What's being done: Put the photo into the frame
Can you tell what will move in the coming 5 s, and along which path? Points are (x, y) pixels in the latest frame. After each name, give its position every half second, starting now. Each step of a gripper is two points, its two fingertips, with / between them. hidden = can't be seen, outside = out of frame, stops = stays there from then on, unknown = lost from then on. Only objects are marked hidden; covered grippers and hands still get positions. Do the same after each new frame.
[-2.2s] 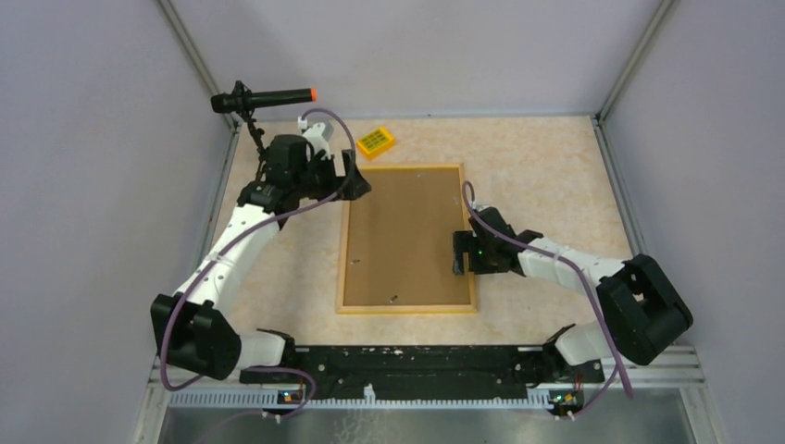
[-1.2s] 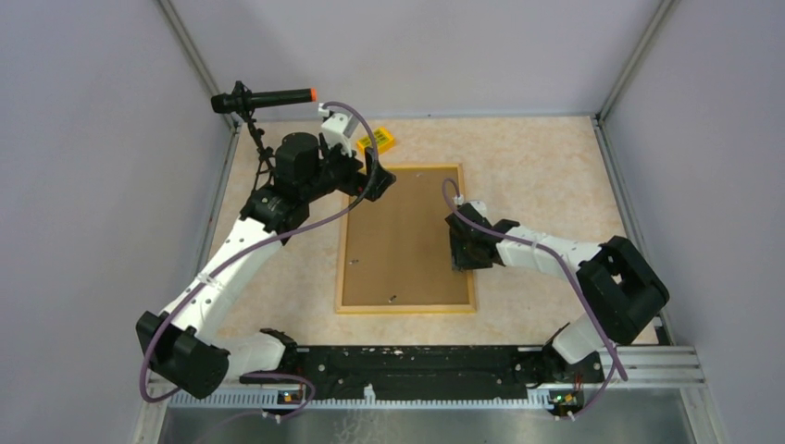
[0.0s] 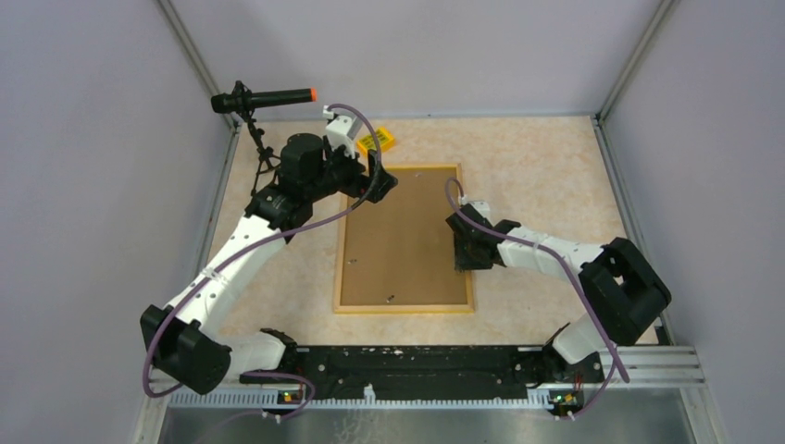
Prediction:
robot's right gripper: (460, 265)/(473, 264) (458, 226)/(483, 228) (442, 195)/(464, 196) (449, 200)/(465, 201) (454, 197)/(462, 198) (458, 197)/(461, 197) (451, 196)/(471, 197) (459, 226)/(470, 226) (468, 229)/(468, 229) (476, 255)/(476, 256) (441, 274)/(454, 284)

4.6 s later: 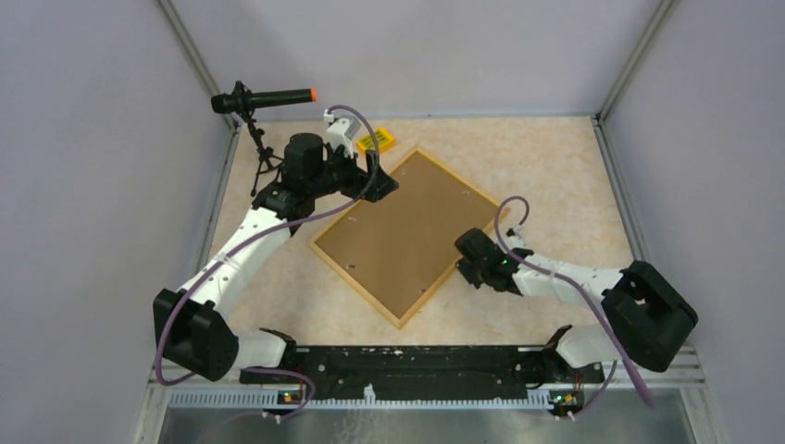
wooden picture frame: (410, 231) (405, 229) (402, 228) (402, 228) (399, 230) (394, 234) (388, 238) (384, 243) stops
robot's right gripper: (460, 265)/(460, 266) (441, 268)/(464, 278) (478, 208)/(510, 216) (471, 191)/(492, 191) (475, 196)/(488, 196) (476, 214)/(483, 214) (466, 259)/(475, 262) (456, 239)/(481, 239) (455, 248)/(476, 246) (457, 245)/(468, 244) (464, 245)/(465, 245)

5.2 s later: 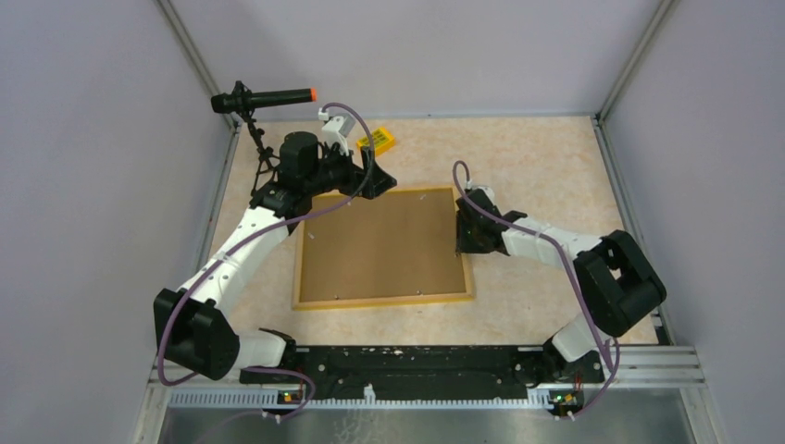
wooden picture frame: (381, 245) (381, 245) (395, 239) (415, 230) (395, 239) (378, 247) (378, 248) (379, 245) (383, 233) (401, 214) (405, 222)
small yellow block: (375, 142) (375, 142) (379, 137) (385, 130) stops
robot's right gripper: (458, 246)/(469, 247) (446, 209)/(471, 209) (460, 210)/(461, 211) (502, 236)/(503, 237) (483, 256)/(484, 256) (439, 262)/(468, 272) (447, 231)/(478, 225) (451, 232)/(462, 229) (455, 233)/(458, 233) (468, 251)/(470, 251) (462, 271)/(475, 271)

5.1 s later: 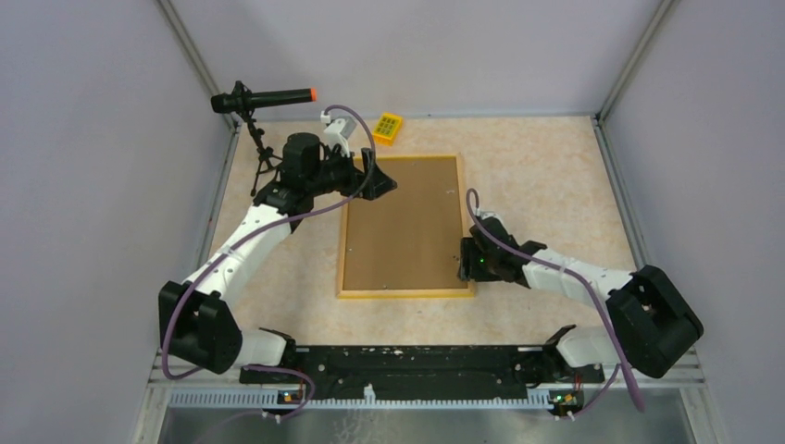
wooden picture frame: (406, 223) (406, 223) (405, 223) (401, 224) (401, 224) (401, 226) (403, 234) (397, 241) stops
robot's right gripper: (460, 274)/(478, 273) (455, 258)/(473, 256) (461, 255)/(468, 254) (461, 256)/(468, 256) (450, 230)/(472, 231) (460, 224)/(468, 224) (466, 242)/(467, 242) (453, 261)/(454, 261) (439, 256)/(464, 267) (451, 224)/(472, 238) (455, 224)/(472, 239)

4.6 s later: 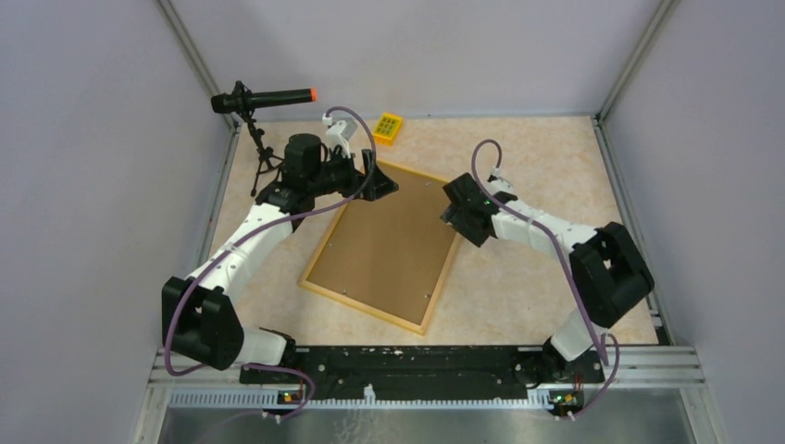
wooden picture frame: (394, 240) (394, 240) (394, 240) (394, 240) (394, 240) (394, 240) (394, 239) (394, 239) (394, 239) (405, 243) (416, 246)
robot's right gripper: (451, 220)/(470, 234) (455, 223)/(472, 239) (452, 220)/(470, 237) (451, 222)/(464, 234) (458, 226)/(465, 230) (459, 224)/(468, 226) (456, 217)/(483, 218) (462, 206)/(477, 207) (469, 209)/(470, 209) (484, 238)/(485, 239) (501, 264)/(502, 265)

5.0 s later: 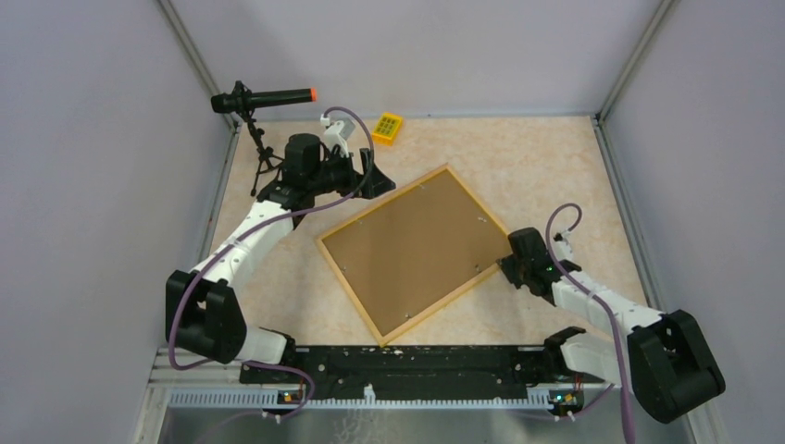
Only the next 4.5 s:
wooden picture frame: (417, 247) (411, 247) (411, 247) (411, 247) (410, 242) (407, 229) stops
robot's right gripper: (501, 264)/(502, 265) (473, 258)/(497, 270) (469, 210)/(503, 209) (481, 221)/(505, 220) (488, 224)/(493, 224) (486, 248)/(490, 249) (482, 244)/(502, 248) (473, 239)/(491, 241) (478, 237)/(488, 238) (483, 236)/(488, 238)

